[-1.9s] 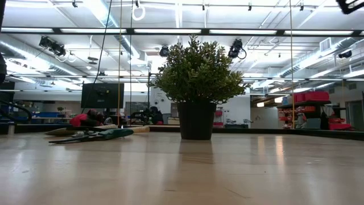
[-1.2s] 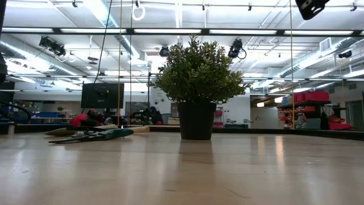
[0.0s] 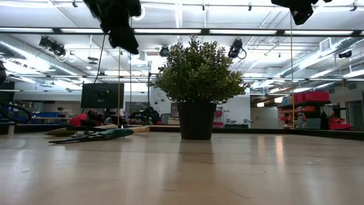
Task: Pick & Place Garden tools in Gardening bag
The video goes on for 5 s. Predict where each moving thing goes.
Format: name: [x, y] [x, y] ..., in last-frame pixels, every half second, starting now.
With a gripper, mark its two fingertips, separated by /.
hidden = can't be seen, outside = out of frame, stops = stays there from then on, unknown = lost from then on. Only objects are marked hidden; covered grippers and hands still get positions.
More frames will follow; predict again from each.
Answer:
robot's left gripper: [137, 54]/[136, 47] [132, 68]/[131, 62] [130, 71]/[129, 65] [123, 77]/[124, 72] [113, 87]/[116, 84] [98, 103]/[106, 102] [97, 115]/[107, 116] [99, 124]/[110, 126] [88, 128]/[99, 130] [86, 133]/[98, 134] [90, 133]/[96, 134]
robot's right gripper: outside/[273, 2] outside/[271, 4] outside/[270, 6] outside/[270, 6] outside/[270, 6] outside/[270, 7] outside/[270, 8] stops

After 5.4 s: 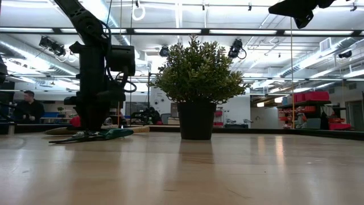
garden trowel with wooden handle: [81, 130] [82, 123] [87, 109] [114, 72] [137, 36] [154, 16] [170, 9] [187, 4] [199, 4] [203, 6] [203, 6]
robot's left gripper: [91, 133]/[95, 134] [92, 132]/[95, 131] [97, 114]/[101, 113] [122, 81]/[125, 78] [148, 34]/[150, 30] [165, 2]/outside outside outside outside outside outside
robot's right gripper: outside/[271, 10] outside/[271, 10] outside/[270, 9] outside/[268, 0] outside outside outside outside outside outside outside

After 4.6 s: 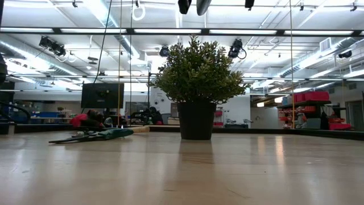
garden trowel with wooden handle: [203, 6] [203, 6] [202, 6] [201, 7] [201, 7] [202, 7] [202, 7] [207, 6] [226, 6] [246, 7] hidden

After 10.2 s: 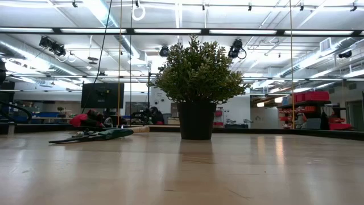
robot's left gripper: outside outside outside outside outside outside outside outside [153, 6]/[153, 6] [135, 35]/[135, 35] [137, 55]/[137, 55]
robot's right gripper: outside outside outside outside outside [268, 2]/[268, 2] [264, 7]/[264, 7] [263, 7]/[263, 7] [261, 12]/[261, 12] [259, 17]/[259, 17] [258, 17]/[258, 17]

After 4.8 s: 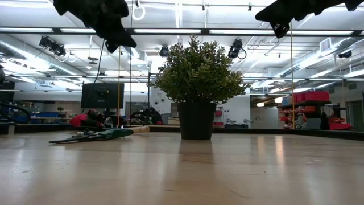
robot's left gripper: [135, 45]/[135, 45] [138, 72]/[138, 72] [144, 77]/[145, 76] [143, 89]/[143, 88] [139, 109]/[135, 109] [142, 110]/[134, 111] [138, 121]/[129, 122] [135, 130]/[126, 131] [134, 130]/[125, 132] stops
robot's right gripper: [258, 17]/[258, 17] [258, 17]/[258, 17] [260, 21]/[260, 21] [260, 21]/[260, 21] [260, 21]/[260, 21] [261, 22]/[261, 22] [261, 24]/[261, 24] stops

